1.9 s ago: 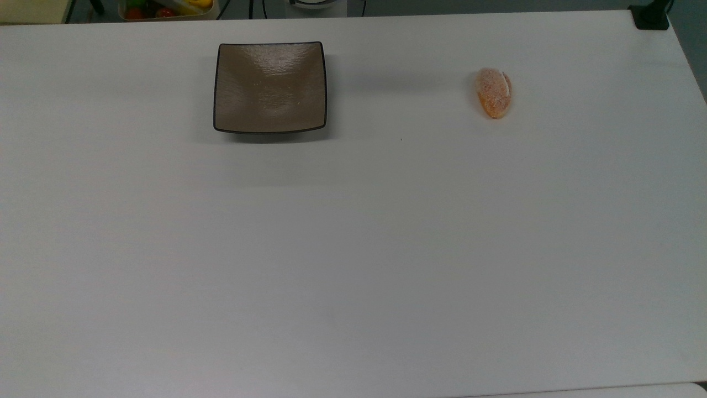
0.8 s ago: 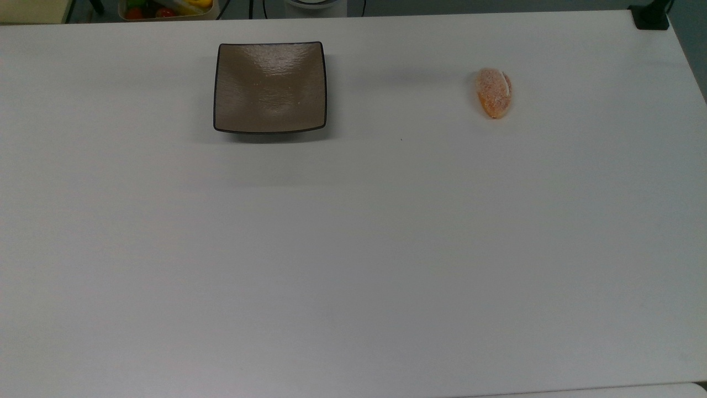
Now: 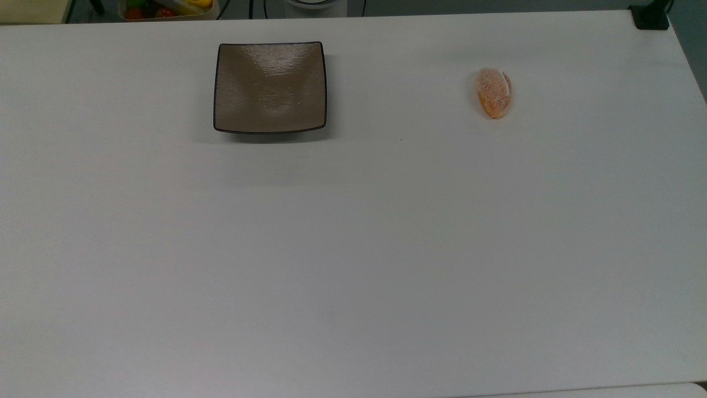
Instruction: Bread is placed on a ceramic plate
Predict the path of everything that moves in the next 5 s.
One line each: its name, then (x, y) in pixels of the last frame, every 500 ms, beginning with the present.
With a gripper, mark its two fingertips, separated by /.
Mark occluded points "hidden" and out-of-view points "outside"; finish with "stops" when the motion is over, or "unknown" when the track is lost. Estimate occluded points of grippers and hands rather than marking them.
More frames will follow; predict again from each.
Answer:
bread roll: (494, 93) (494, 93) (494, 93) (494, 93) (494, 93) (496, 92) (499, 92) (502, 91) (506, 71) (505, 40) hidden
gripper: outside outside (454, 26)/(500, 8) (470, 59)/(516, 46) (473, 78)/(516, 71) (468, 91)/(509, 86) (477, 89)/(508, 85) (485, 91)/(506, 87) (489, 74)/(513, 72) (479, 13)/(507, 12) outside

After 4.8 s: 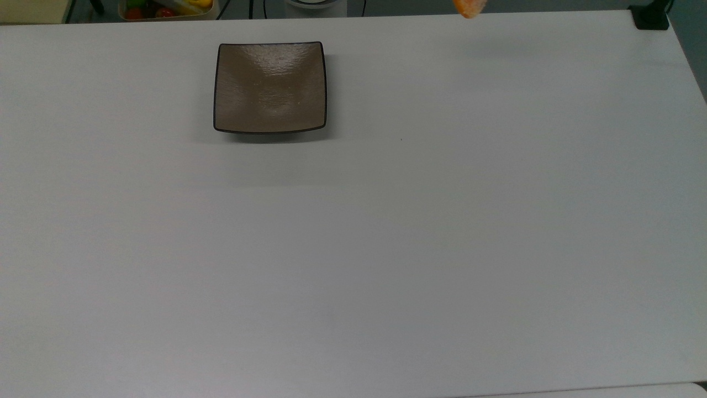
bread roll: hidden hidden (268, 2) (267, 27) (264, 67) (267, 85) (277, 86) stops
gripper: outside outside outside (259, 14)/(284, 11) (256, 55)/(280, 55) (257, 72)/(284, 74) (264, 76)/(300, 77) (263, 77)/(305, 77) (280, 67)/(329, 71) (293, 23)/(349, 30) outside

